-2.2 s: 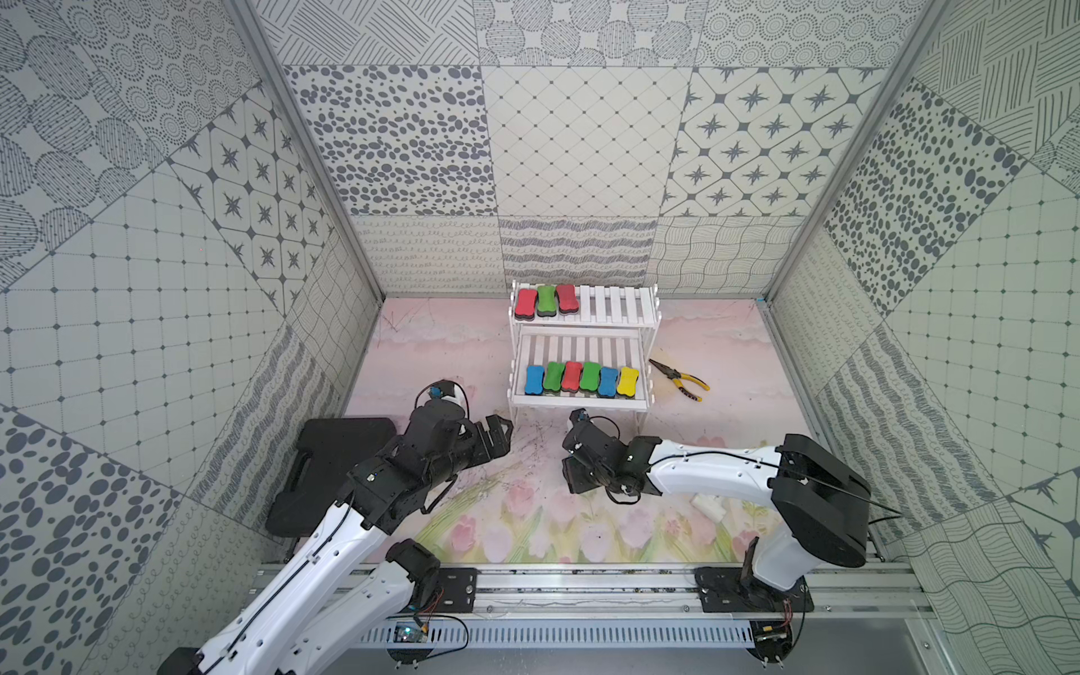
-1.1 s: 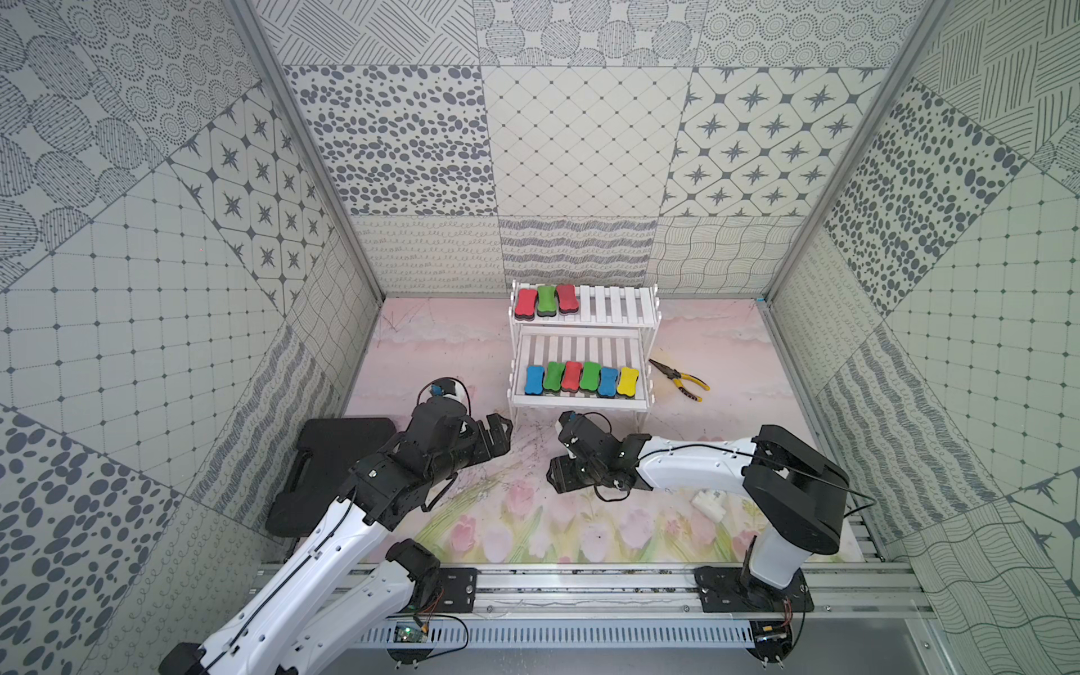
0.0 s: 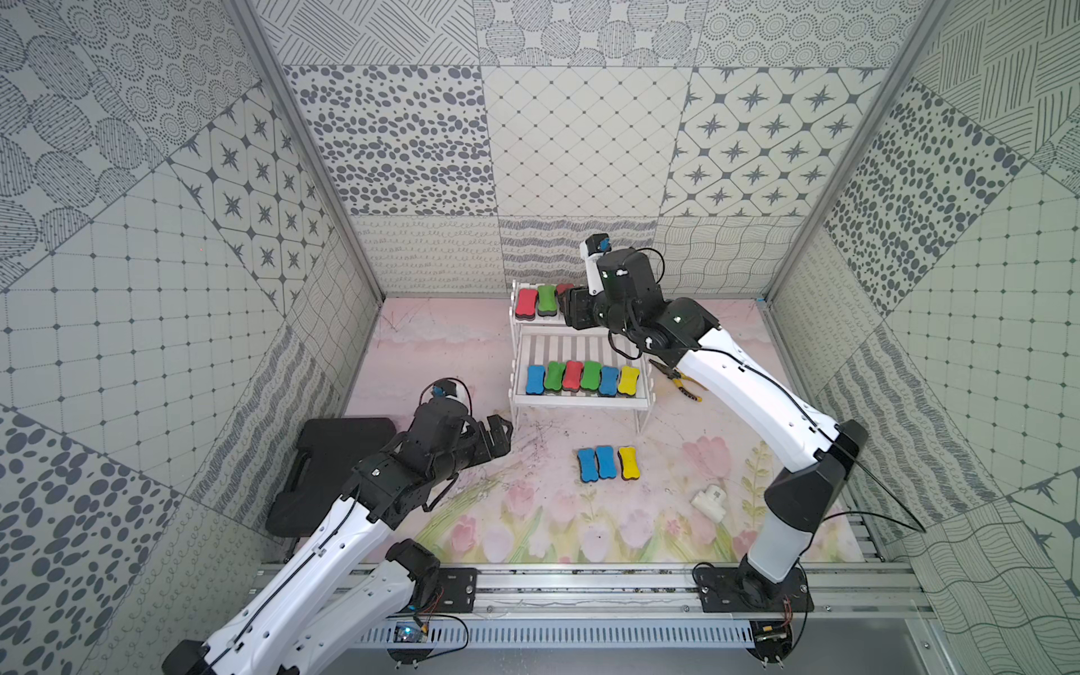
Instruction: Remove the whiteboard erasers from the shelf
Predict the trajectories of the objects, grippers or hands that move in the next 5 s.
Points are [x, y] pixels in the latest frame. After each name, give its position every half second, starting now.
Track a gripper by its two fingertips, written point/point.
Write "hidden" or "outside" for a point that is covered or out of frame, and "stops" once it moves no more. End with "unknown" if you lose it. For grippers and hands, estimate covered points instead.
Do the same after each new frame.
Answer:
red eraser: [567, 299] hidden hidden [573, 316] [593, 365] [587, 429] hidden hidden hidden hidden [565, 461]
left gripper: [494, 417]/[510, 424] [494, 416]/[509, 423] [492, 415]/[507, 422] [490, 415]/[506, 421] [488, 414]/[505, 420] [483, 416]/[500, 422] [480, 420]/[496, 425] [486, 406]/[503, 412] [508, 368]/[524, 374] [529, 329]/[546, 336] [559, 282]/[575, 290]
right gripper: [560, 297]/[577, 292] [556, 295]/[576, 293] [556, 296]/[575, 294] [565, 320]/[584, 317] [585, 373]/[605, 366] [570, 443]/[591, 437] [549, 458]/[570, 451] [542, 466]/[562, 458] [556, 462]/[575, 454] [569, 458]/[588, 451] [579, 456]/[597, 449]

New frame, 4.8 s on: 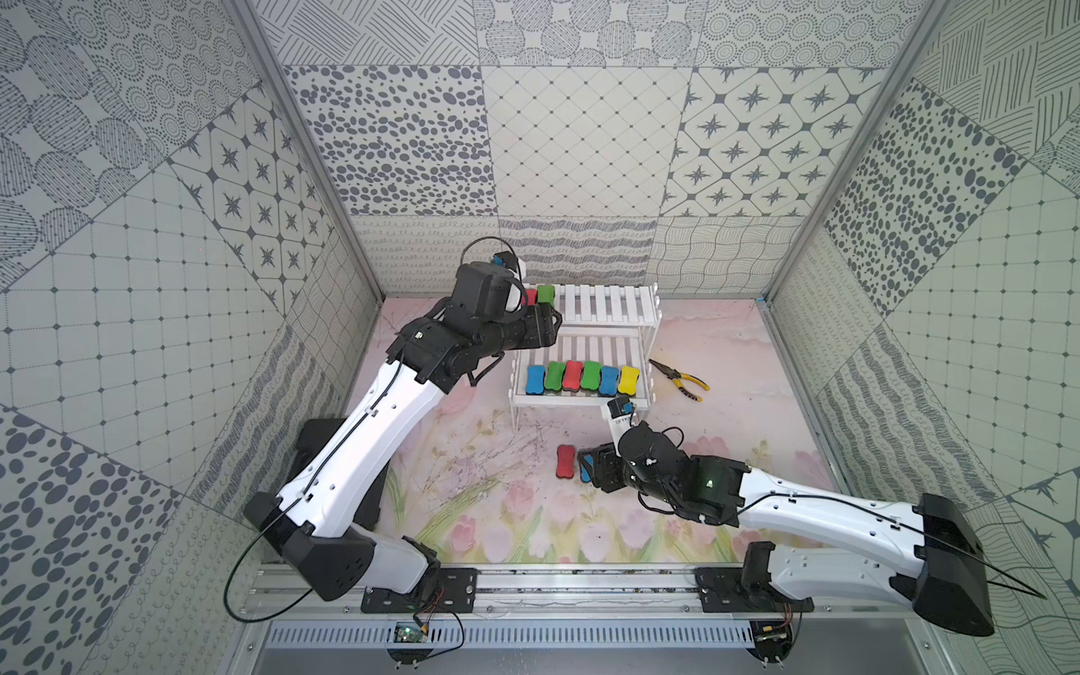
left gripper: [542, 305]/[559, 314] [553, 285]/[573, 292] [543, 292]/[567, 295] [537, 299]/[561, 301] [547, 301]/[567, 303] [557, 305]/[577, 308] [538, 373]/[559, 377] [530, 446]/[550, 451] [537, 464]/[557, 467] stops
right gripper: [577, 456]/[596, 449] [583, 455]/[602, 448] [590, 454]/[608, 447] [594, 452]/[612, 447] [596, 451]/[614, 445] [598, 450]/[616, 444] [602, 448]/[621, 443] [605, 446]/[624, 441] [609, 444]/[628, 440] stops

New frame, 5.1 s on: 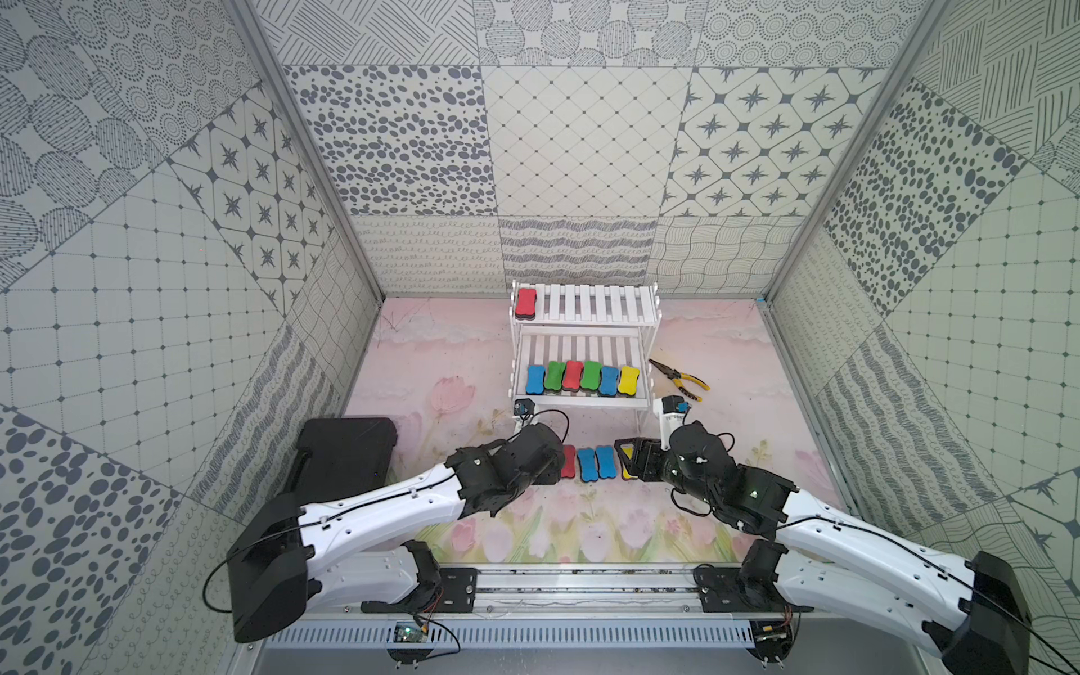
red eraser: [525, 304] [525, 304] hidden hidden hidden hidden [503, 334] hidden hidden hidden hidden
left gripper: [535, 459]/[560, 464] [521, 338]/[541, 343] [527, 294]/[549, 297] [523, 294]/[548, 297] [519, 301]/[541, 303] [518, 302]/[539, 304] [499, 326]/[519, 329] [500, 419]/[520, 422] [505, 462]/[526, 466] [510, 462]/[531, 466] [516, 453]/[537, 457]

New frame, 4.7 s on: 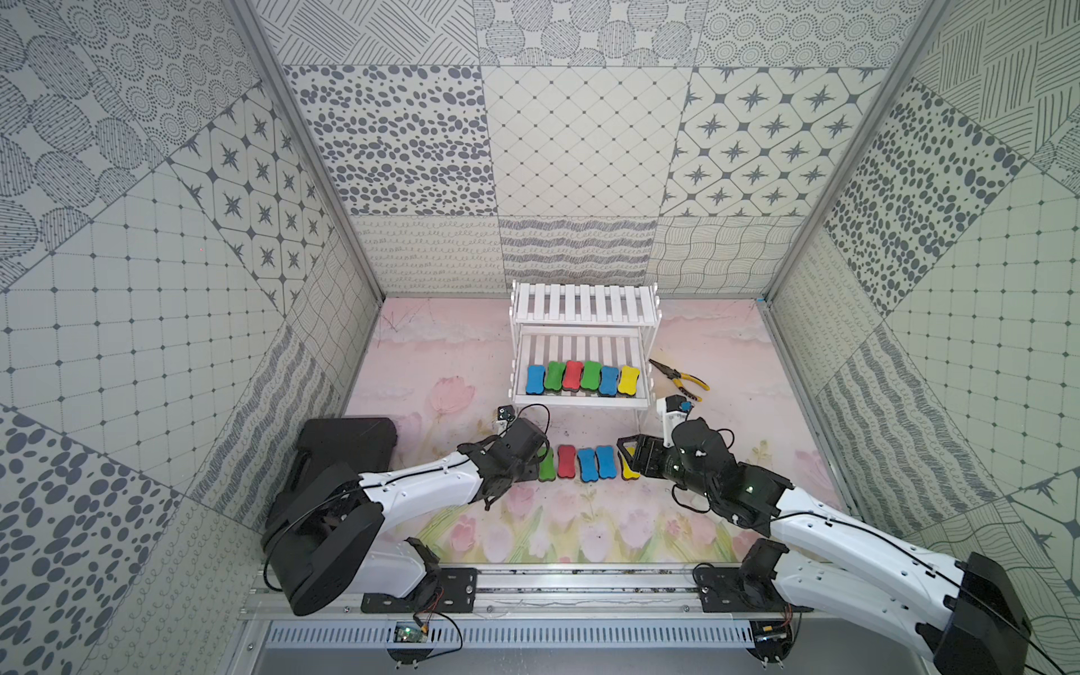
yellow eraser: [628, 381] [628, 381] [628, 381] hidden hidden hidden hidden [633, 380] [638, 434] [634, 495] [635, 507]
left gripper: [511, 462]/[533, 466] [520, 446]/[539, 451] [524, 434]/[541, 439] [511, 435]/[526, 439] stops
right gripper: [616, 440]/[636, 437] [622, 416]/[642, 412] [625, 393]/[645, 388] [619, 376]/[638, 371] [618, 379]/[638, 376] [617, 380]/[638, 378] [616, 380]/[636, 378] [623, 378]/[641, 375] [629, 435]/[650, 430] [627, 496]/[647, 491] [623, 480]/[643, 475]

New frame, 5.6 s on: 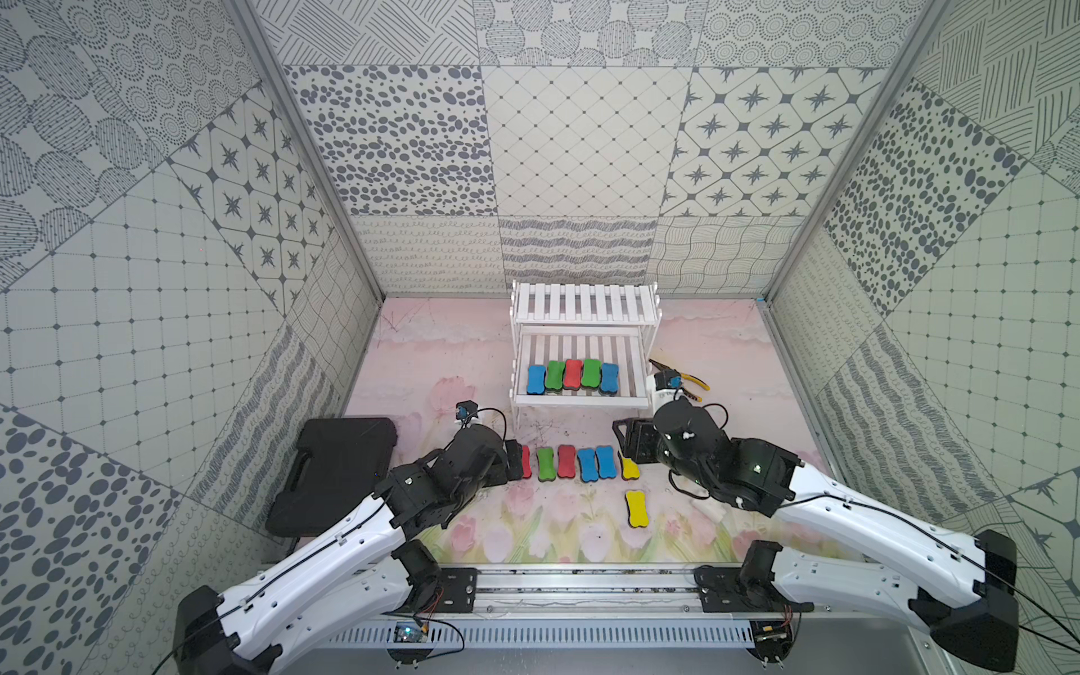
blue eraser: [609, 378] [609, 378] hidden hidden hidden [613, 376] [612, 421] [611, 481] [612, 503] stops
right gripper: [613, 424]/[633, 420] [605, 379]/[622, 375] [601, 375]/[619, 373] [602, 373]/[620, 372] [602, 372]/[620, 372] [604, 373]/[621, 372] [604, 418]/[623, 415] [602, 480]/[623, 476] [601, 498]/[622, 495] [598, 477]/[620, 473] [595, 401]/[613, 395]

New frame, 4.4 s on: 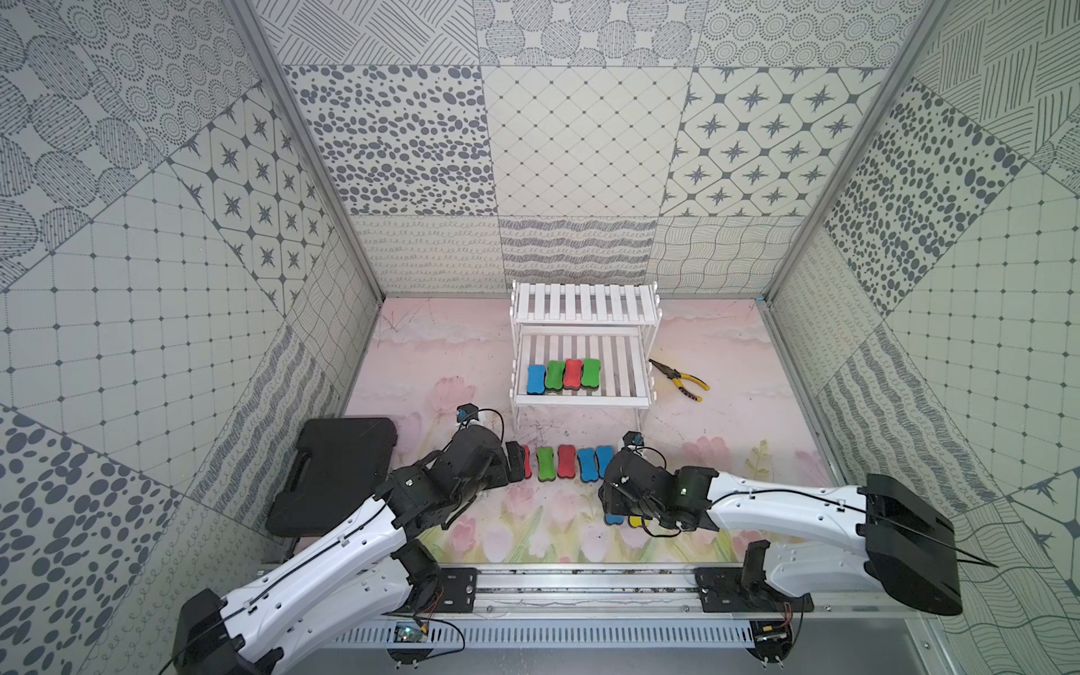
green eraser: [591, 373] [591, 373] [591, 373] [591, 373] [592, 375] [592, 375] hidden hidden [602, 380] [591, 433] [580, 481]
right gripper: [599, 494]/[621, 491] [596, 407]/[614, 400] [591, 378]/[607, 373] [592, 375]/[609, 370] [599, 376]/[614, 371] [592, 368]/[610, 367] [584, 370]/[604, 368] [584, 373]/[602, 371] [589, 382]/[609, 378] [582, 438]/[602, 434] [574, 491]/[594, 488]

